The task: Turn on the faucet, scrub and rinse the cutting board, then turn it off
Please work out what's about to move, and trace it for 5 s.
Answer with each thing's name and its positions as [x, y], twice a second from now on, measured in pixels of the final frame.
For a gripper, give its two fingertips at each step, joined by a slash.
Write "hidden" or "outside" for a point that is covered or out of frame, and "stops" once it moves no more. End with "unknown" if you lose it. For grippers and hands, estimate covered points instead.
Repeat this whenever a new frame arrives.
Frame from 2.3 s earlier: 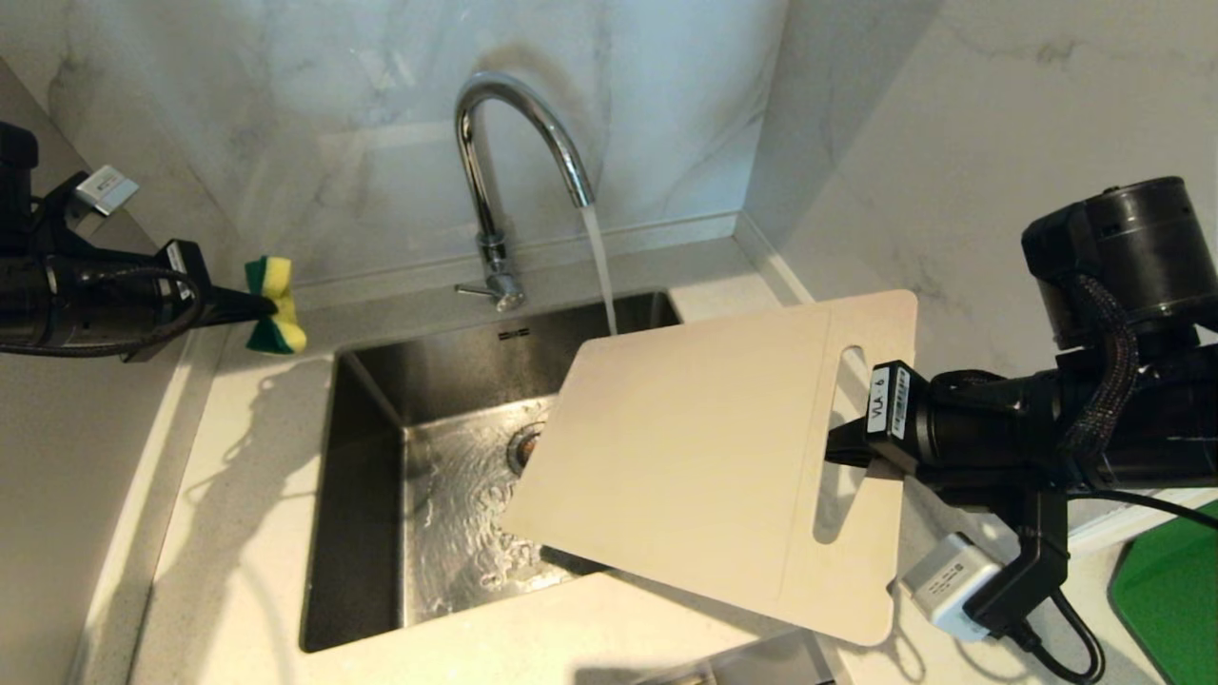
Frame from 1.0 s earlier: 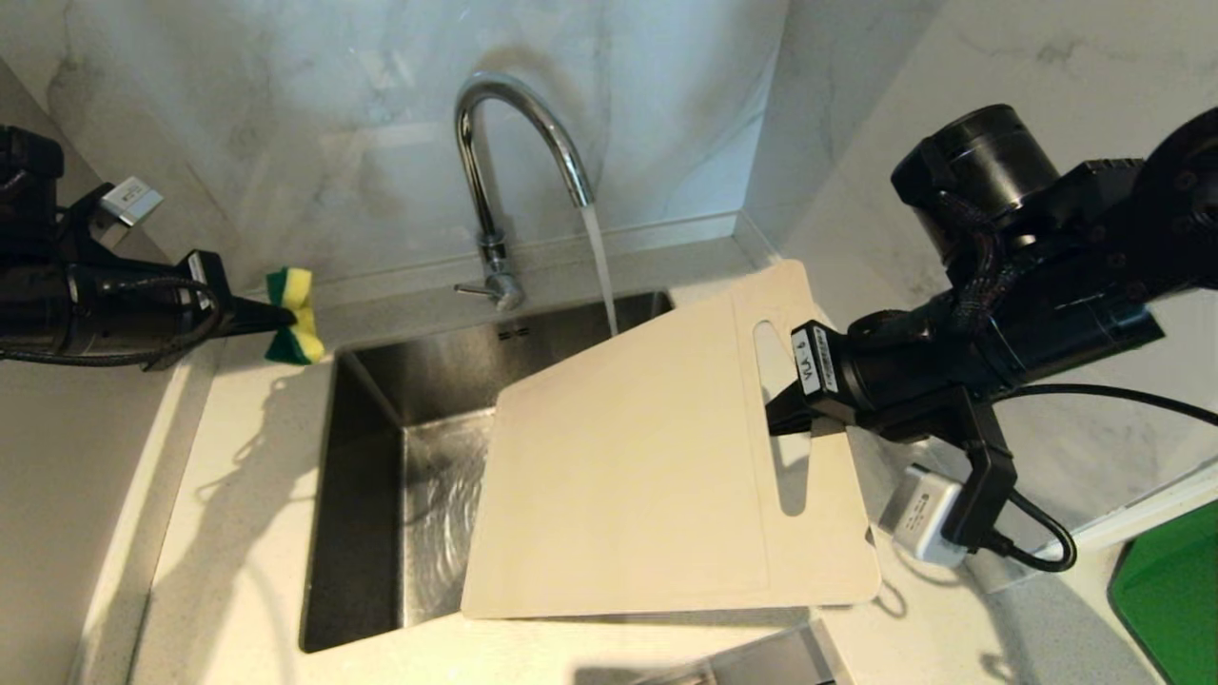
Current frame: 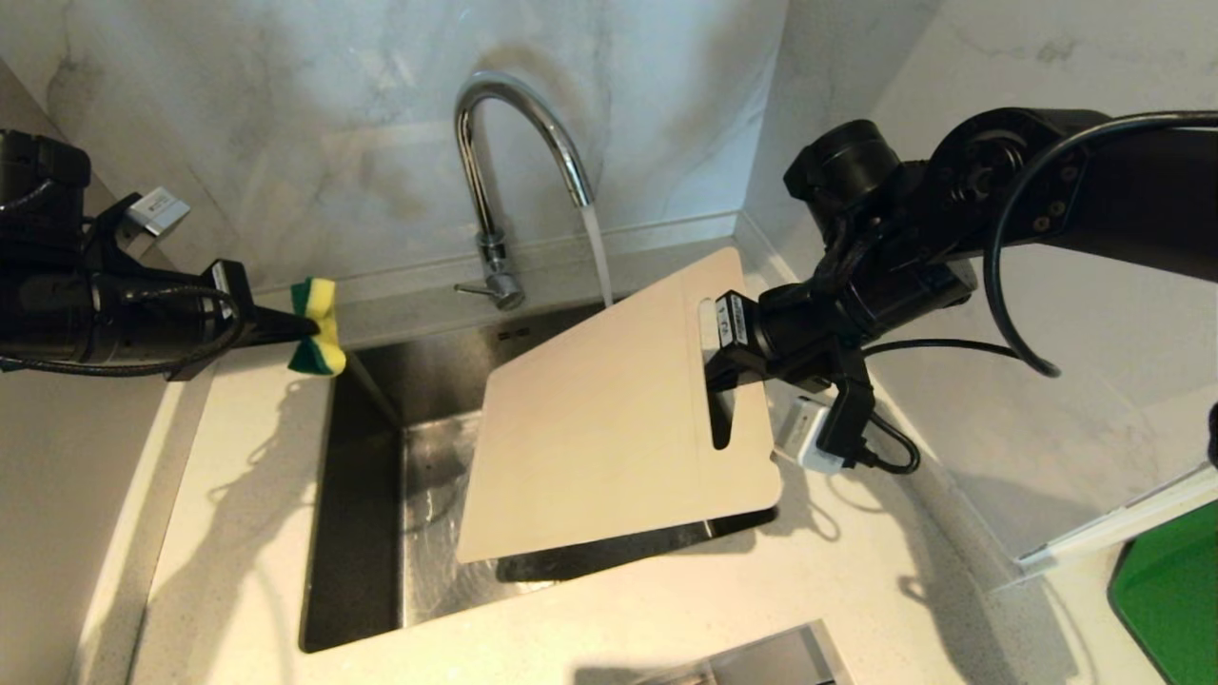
beige cutting board: [626, 422] [605, 412] [584, 401] [584, 396] [592, 385] [592, 380] [580, 383] [562, 374] [535, 371] [505, 393] [497, 398]
yellow and green sponge: [316, 327] [315, 326] [314, 325] [313, 324] [312, 322] [313, 322] [314, 323] [320, 323] [349, 310] [386, 271] [476, 240]
robot's left gripper: [304, 335]/[306, 334] [305, 334]/[306, 333] [304, 333]/[305, 332] [302, 331]/[304, 331] [302, 331]/[303, 330] [302, 331]/[303, 330] [303, 331]/[304, 330] [308, 332]/[309, 332] [341, 321]/[342, 320] [374, 280]/[375, 279] [468, 247]/[469, 246]
robot's right gripper: [707, 389]/[700, 386] [685, 382]/[678, 379] [665, 378]/[659, 375] [659, 369]/[653, 366] [663, 358]/[657, 356] [671, 355]/[666, 352] [667, 357]/[661, 355] [639, 343]/[632, 340] [618, 329]/[612, 326] [595, 348]/[588, 345] [591, 350]/[583, 347]

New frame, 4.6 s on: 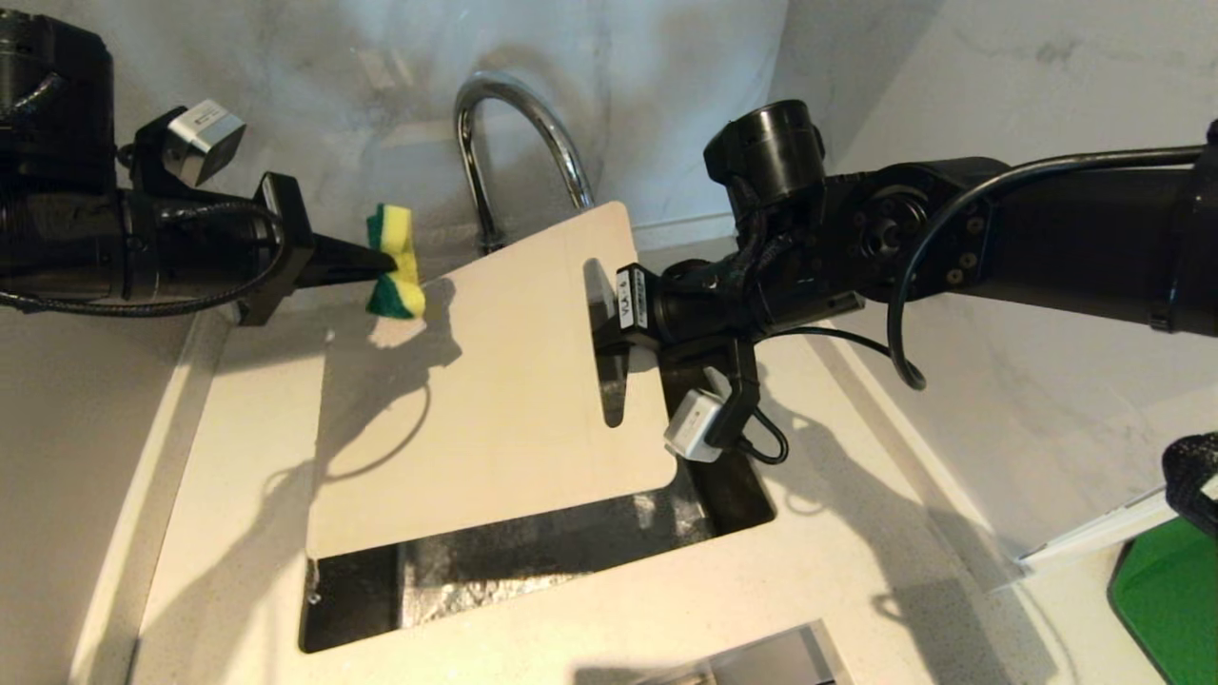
beige cutting board: [499, 398] [496, 398] [496, 398] [507, 400] [526, 399] [529, 396] [527, 392] [526, 389] [517, 391] stops
yellow and green sponge: [394, 263] [487, 246] [533, 277] [512, 300] [466, 327] [423, 352] [401, 360] [379, 366] [450, 342] [528, 314] [505, 348]
robot's left gripper: [385, 271]/[386, 270] [490, 251]/[491, 249] [527, 284]/[528, 283] [505, 311]/[506, 310] [463, 338]/[464, 337] [420, 362]/[421, 362] [372, 387]/[373, 386] [363, 381]/[364, 381] [453, 344]/[454, 343] [534, 311]/[535, 310] [501, 356]/[502, 356]

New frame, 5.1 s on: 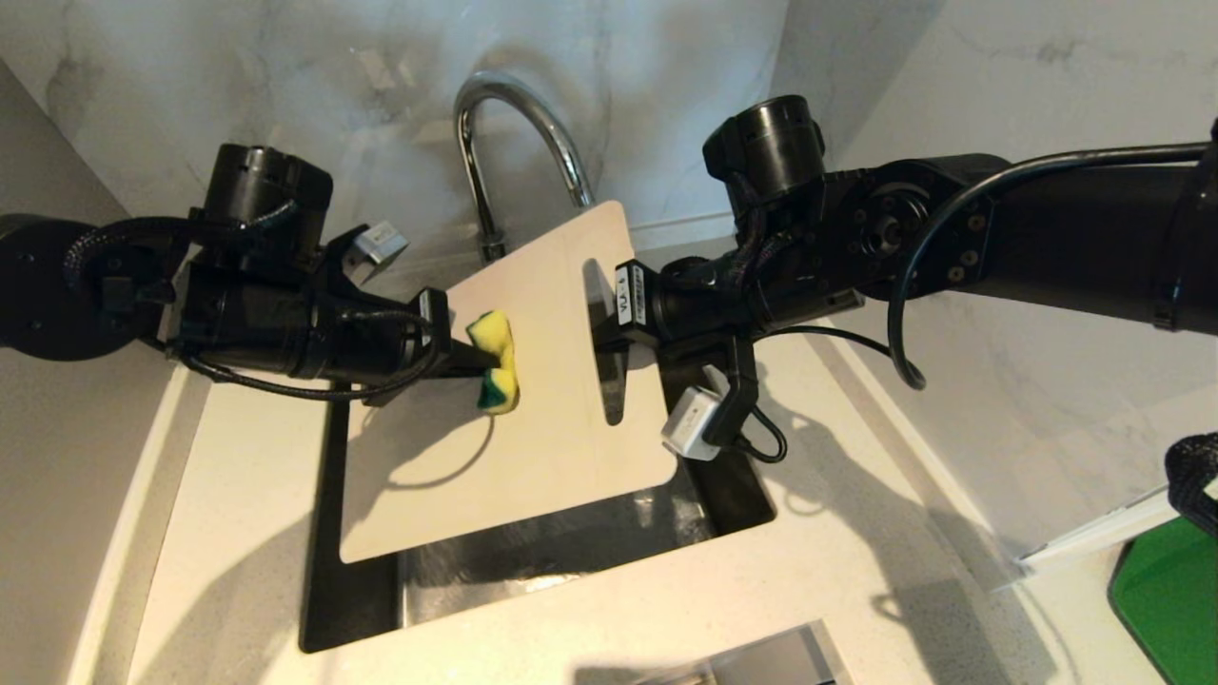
beige cutting board: [516, 396] [515, 390] [514, 384] [507, 384] [496, 385] [487, 386] [492, 383] [497, 381] [502, 382] [499, 385] [495, 388]
yellow and green sponge: [493, 362] [437, 392] [381, 422] [356, 417] [405, 399] [467, 413] [454, 437] [440, 460] [393, 482] [329, 503] [298, 488]
robot's left gripper: [488, 371]/[489, 371] [437, 420]/[438, 420] [375, 431]/[376, 430] [338, 431]/[339, 430] [410, 385]/[411, 385] [485, 412]/[486, 411] [482, 448]/[483, 448] [446, 468]/[447, 467] [388, 495]/[389, 494] [313, 513]/[314, 513] [288, 514]/[289, 513]

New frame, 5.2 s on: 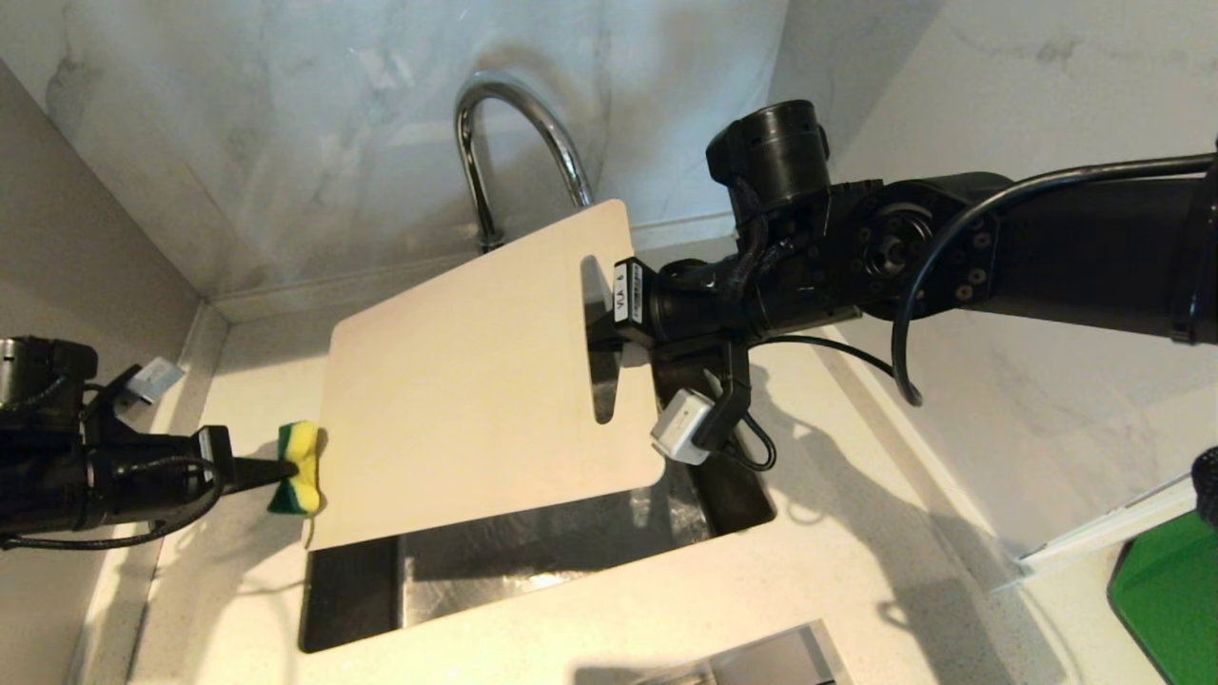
beige cutting board: [493, 390] [498, 415] [521, 439] [538, 416] [549, 406] [564, 396] [573, 390] [574, 389] [567, 403] [548, 413] [515, 409]
yellow and green sponge: [297, 470] [268, 343] [280, 274] [291, 264] [297, 269] [312, 279] [323, 288] [326, 292] [337, 302] [364, 328] [396, 345]
robot's left gripper: [285, 474]/[286, 474] [259, 348]/[260, 347] [270, 274]/[271, 273] [279, 275]/[280, 274] [286, 279]/[287, 278] [305, 292]/[305, 290] [314, 301]/[315, 300] [316, 303]/[317, 301] [327, 312]/[328, 311] [356, 338]/[357, 337] [389, 366]/[390, 365]
robot's right gripper: [586, 345]/[580, 342] [590, 367]/[584, 364] [608, 402]/[602, 399] [619, 375]/[613, 371] [630, 371]/[624, 368] [636, 366]/[630, 363] [651, 360]/[646, 357] [651, 361]/[646, 358] [645, 377]/[640, 374] [629, 375]/[624, 372] [601, 372]/[595, 369]

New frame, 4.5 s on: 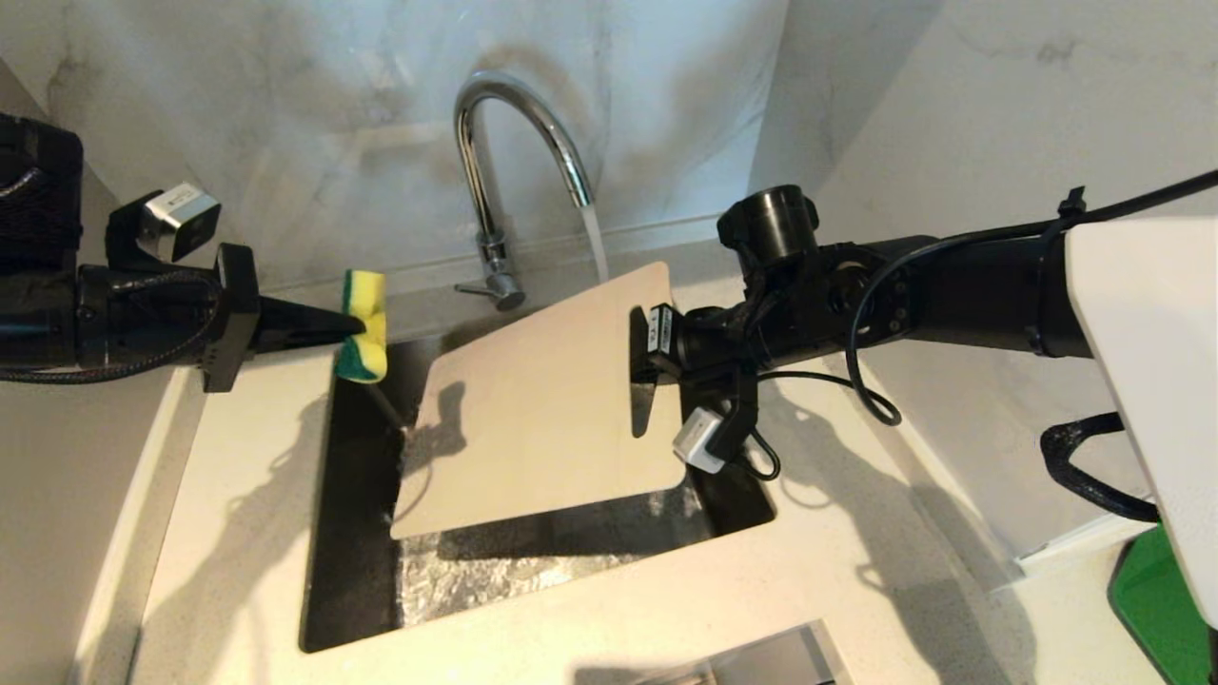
beige cutting board: [550, 413] [518, 409] [494, 408] [488, 408] [490, 410] [490, 414] [492, 418] [497, 413] [494, 410] [487, 406] [475, 403]
yellow and green sponge: [362, 327] [394, 344] [440, 324] [488, 309] [506, 318] [501, 325] [488, 335] [422, 371] [365, 400] [344, 396] [398, 355]
robot's left gripper: [353, 335]/[354, 334] [388, 365]/[388, 364] [429, 318]/[430, 316] [485, 318]/[486, 317] [517, 311]/[518, 310] [521, 323]/[522, 322] [479, 344]/[480, 343] [411, 384]/[412, 383] [354, 413]/[355, 413] [327, 404]/[327, 403] [388, 357]/[389, 356]
robot's right gripper: [630, 376]/[624, 373] [602, 372]/[596, 369] [590, 369]/[584, 365] [589, 365]/[583, 361] [589, 366]/[583, 363] [584, 370]/[577, 366] [585, 372]/[579, 368] [583, 366]/[577, 362] stops

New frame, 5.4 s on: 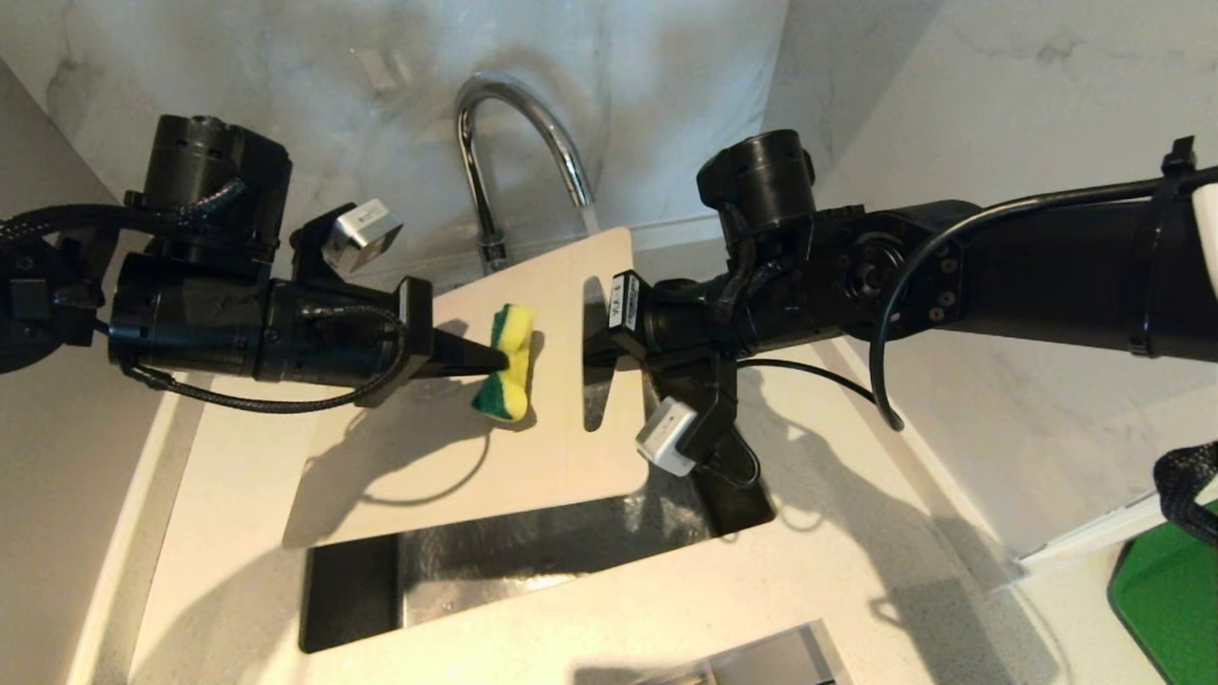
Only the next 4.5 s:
yellow and green sponge: [504, 363] [524, 369] [474, 391] [417, 411] [354, 424] [324, 433] [356, 438] [414, 440] [472, 443] [445, 470]
robot's left gripper: [496, 367]/[498, 366] [518, 374]/[519, 373] [472, 400]/[473, 399] [410, 415]/[410, 414] [345, 431]/[346, 431] [314, 452]/[314, 451] [364, 414]/[365, 413] [473, 412]/[474, 410] [478, 450]/[479, 449] [430, 490]/[431, 489]

